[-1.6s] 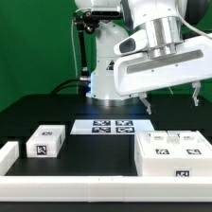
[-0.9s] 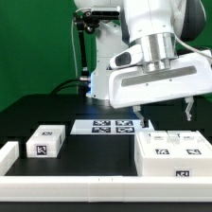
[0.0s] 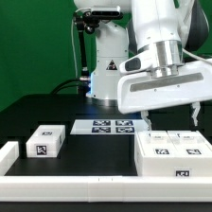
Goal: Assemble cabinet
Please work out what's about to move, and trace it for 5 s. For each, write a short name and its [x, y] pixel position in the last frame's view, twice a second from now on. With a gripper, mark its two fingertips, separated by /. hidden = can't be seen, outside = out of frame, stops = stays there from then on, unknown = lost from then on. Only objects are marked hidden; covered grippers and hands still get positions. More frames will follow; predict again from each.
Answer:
white cabinet body with doors: [174, 154] [174, 154] [174, 154] [174, 154] [174, 154] [174, 153] [174, 148] [174, 140] [175, 136] stops
gripper: [156, 132]/[189, 127] [148, 144]/[180, 139] [151, 144]/[183, 140] [159, 143]/[169, 142] [159, 143]/[169, 142] [159, 143]/[169, 142] [159, 118]/[170, 117] [161, 113]/[172, 112] [169, 93]/[180, 91] [166, 89]/[178, 88] [170, 88]/[182, 86]

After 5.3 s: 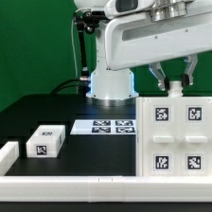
gripper: [170, 88]/[182, 86] [173, 92]/[186, 89] [156, 87]/[196, 78] [152, 74]/[193, 67] [114, 79]/[154, 74] [108, 84]/[148, 79] [70, 87]/[107, 84] [66, 90]/[103, 87] [38, 105]/[72, 104] [34, 117]/[67, 114] [30, 122]/[63, 118]

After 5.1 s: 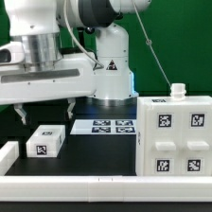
white rectangular cabinet top: [46, 141] [46, 141] [47, 141] [50, 140] [54, 139] [60, 139] [67, 138] [73, 138] [79, 138] [84, 138] [84, 138]
gripper: [30, 125]/[63, 122] [31, 127]/[63, 125] [25, 133]/[57, 131] [20, 137]/[52, 136] [46, 132]/[77, 130] [47, 134]/[77, 131] [47, 134]/[77, 131] [62, 129]/[93, 126] [64, 129]/[95, 126] [74, 131]/[102, 125] [73, 134]/[99, 127]

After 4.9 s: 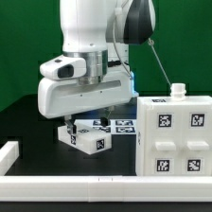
white rectangular cabinet top: [84, 138] [84, 138] [86, 137] [86, 137] [94, 115] [104, 90] [119, 76] [135, 64] [152, 55] [158, 53] [165, 61]
gripper: [74, 133]/[101, 126] [71, 139]/[97, 132] [71, 142]/[96, 135] [73, 142]/[94, 135] [77, 124]/[100, 118] [88, 99]/[111, 94] [100, 80]/[127, 77] [112, 71]/[140, 68] [132, 56]/[163, 54] [138, 56]/[170, 54] [151, 63]/[184, 60]

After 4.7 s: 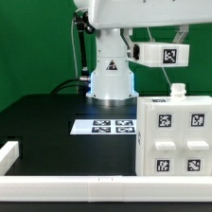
white rectangular cabinet top: [158, 54] [170, 65] [183, 76] [182, 82] [182, 86] [180, 86] [180, 86] [182, 86] [182, 87] [181, 87] [179, 87]
gripper: [138, 57]/[170, 55] [159, 69]/[192, 66] [163, 78]/[196, 75] [161, 88]/[193, 85] [161, 89]/[194, 86] [158, 89]/[197, 86] [159, 89]/[198, 85] [163, 89]/[196, 85] [163, 89]/[196, 85] [163, 88]/[198, 88] [165, 87]/[197, 89]

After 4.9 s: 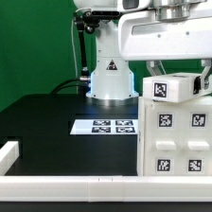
gripper: [165, 88]/[197, 88] [173, 88]/[191, 90] [177, 87]/[188, 90] [176, 73]/[195, 76] [168, 73]/[202, 73] [166, 76]/[208, 72] [174, 75]/[207, 70] [178, 76]/[200, 71] [195, 75]/[189, 72] [192, 78]/[184, 73] [182, 87]/[176, 80]

